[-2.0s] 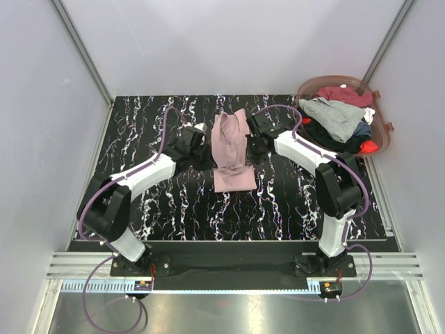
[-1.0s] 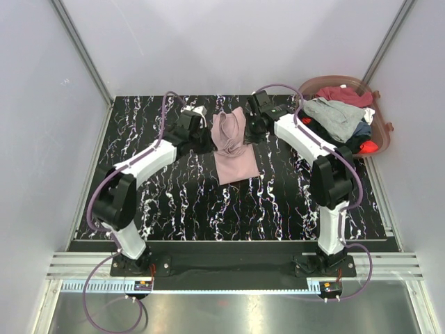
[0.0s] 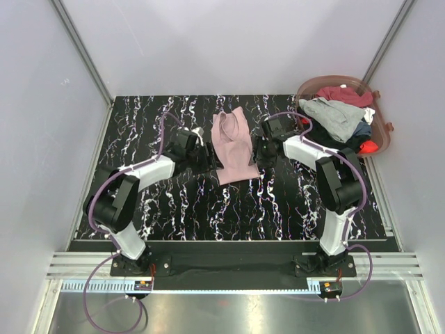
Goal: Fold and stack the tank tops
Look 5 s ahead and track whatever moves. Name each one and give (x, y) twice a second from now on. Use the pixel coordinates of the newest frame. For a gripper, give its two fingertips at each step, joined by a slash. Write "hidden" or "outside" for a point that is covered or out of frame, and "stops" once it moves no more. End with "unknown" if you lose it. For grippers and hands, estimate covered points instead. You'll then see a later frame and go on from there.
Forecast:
pink tank top: (234, 149) (235, 150) (236, 152) (238, 161) (239, 168) (239, 176) (239, 176) (239, 176) (239, 176) stops
robot's left gripper: (210, 170)/(222, 166) (214, 182)/(224, 179) (221, 185)/(221, 185) (210, 212)/(223, 210) (205, 183)/(217, 182) (211, 176)/(221, 175) (219, 172)/(220, 172) (214, 168)/(223, 167) (216, 174)/(218, 174) (218, 167)/(218, 167) (221, 164)/(221, 164)
robot's right gripper: (250, 164)/(261, 167) (254, 173)/(256, 173) (254, 179)/(254, 179) (254, 205)/(261, 206) (251, 185)/(259, 186) (252, 176)/(258, 177) (254, 176)/(254, 176) (255, 170)/(255, 170) (256, 171)/(256, 171) (259, 173)/(259, 173) (262, 172)/(262, 172)

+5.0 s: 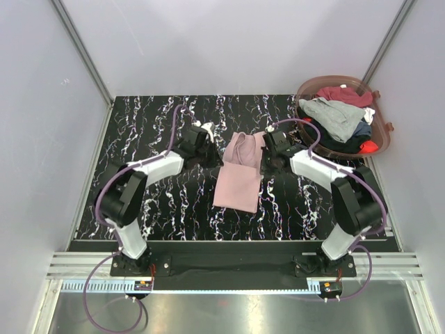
pink tank top: (241, 173) (241, 170) (241, 170) (241, 170) (241, 171) (239, 181) (244, 194) (244, 188) (244, 179) (244, 171) (239, 157)
robot's left gripper: (222, 164)/(222, 164) (222, 168)/(227, 167) (205, 178)/(218, 175) (212, 200)/(224, 198) (219, 203)/(222, 203) (221, 214)/(221, 214) (224, 224)/(224, 224) (229, 211)/(229, 211) (223, 190)/(223, 190) (224, 169)/(224, 169) (215, 147)/(215, 147)
robot's right gripper: (263, 173)/(263, 173) (263, 173)/(263, 173) (262, 172)/(273, 174) (255, 203)/(266, 205) (253, 207)/(256, 207) (260, 211)/(260, 211) (269, 216)/(269, 216) (269, 199)/(269, 199) (266, 176)/(266, 176) (263, 159)/(263, 159) (252, 134)/(252, 134)

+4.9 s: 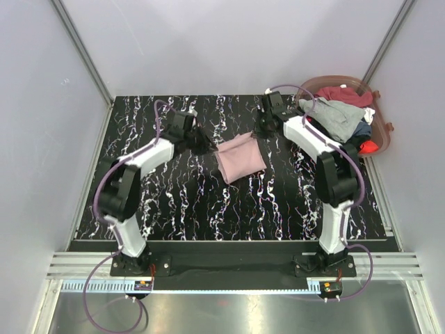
robot's left gripper: (216, 149)/(216, 149) (203, 147)/(213, 140) (207, 137)/(213, 133) (217, 141)/(220, 139) (212, 135)/(219, 131) (215, 132)/(221, 129) (216, 141)/(222, 138) (219, 155)/(225, 153) (216, 156)/(223, 153) (205, 159)/(218, 153) (208, 167)/(220, 160)
robot's right gripper: (254, 136)/(254, 136) (244, 129)/(253, 131) (247, 134)/(254, 136) (246, 155)/(246, 155) (246, 152)/(248, 153) (230, 159)/(230, 159) (229, 167)/(229, 167) (235, 131)/(235, 131) (235, 141)/(235, 141) (239, 134)/(247, 141) (256, 146)/(270, 152)

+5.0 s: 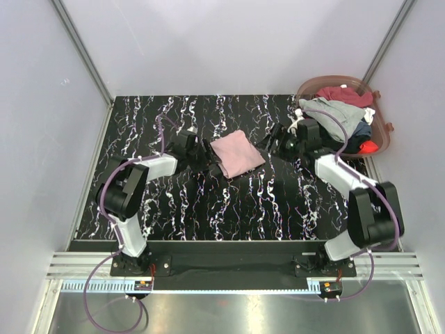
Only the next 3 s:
pink tank top: (237, 154) (237, 154) (211, 150) (160, 146) (152, 154) stops
robot's left gripper: (208, 167)/(220, 160) (218, 162)/(225, 157) (200, 151)/(201, 151) (147, 160)/(147, 160) (131, 171)/(140, 154) (151, 173)/(167, 163) (154, 183)/(174, 179)
robot's right gripper: (256, 146)/(270, 152) (263, 155)/(278, 160) (265, 154)/(280, 160) (266, 155)/(281, 160) (268, 154)/(284, 160) (280, 152)/(298, 157) (287, 177)/(305, 182)

